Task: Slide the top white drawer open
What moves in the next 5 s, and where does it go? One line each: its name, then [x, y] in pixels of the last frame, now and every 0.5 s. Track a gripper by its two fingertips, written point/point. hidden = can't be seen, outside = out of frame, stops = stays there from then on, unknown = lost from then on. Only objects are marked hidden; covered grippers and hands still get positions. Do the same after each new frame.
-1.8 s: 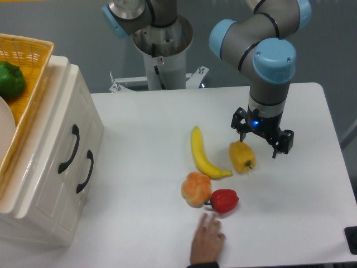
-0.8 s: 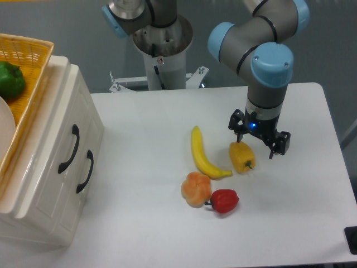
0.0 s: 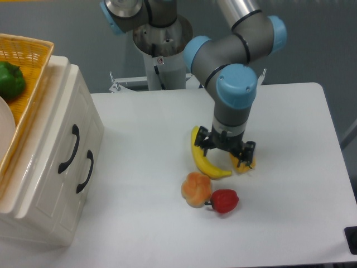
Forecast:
gripper: [236, 163]/[205, 153] [217, 168]/[184, 162] [182, 169]/[149, 165] [157, 155]/[124, 151] [129, 153]/[96, 148] [124, 154]/[90, 148] [117, 155]/[82, 148] [113, 151]/[79, 144] [109, 149]/[74, 142] stops

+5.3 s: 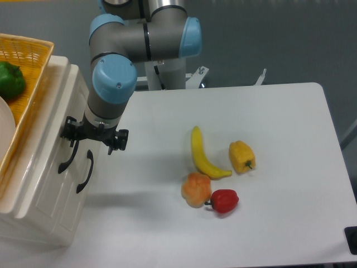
white drawer with black handle: [37, 146] [36, 146] [35, 146] [35, 146] [39, 147] [46, 148] [53, 149] [60, 149] [65, 150] [68, 150] [70, 151]
gripper: [109, 151]/[74, 144] [106, 151]/[72, 143] [105, 152]/[71, 144] [107, 152]/[73, 145] [111, 152]/[77, 145] [125, 153]/[91, 148] [134, 153]/[101, 149] [145, 154]/[111, 151] [153, 154]/[120, 152] [157, 155]/[124, 153] [161, 156]/[128, 154]

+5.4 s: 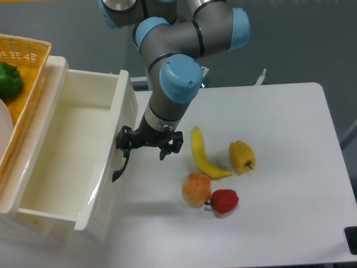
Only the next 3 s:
gripper: [160, 156]/[127, 154] [159, 156]/[126, 153] [165, 155]/[132, 152] [161, 157]/[128, 153] [157, 159]/[124, 153] [167, 159]/[134, 153] [191, 161]/[157, 153]

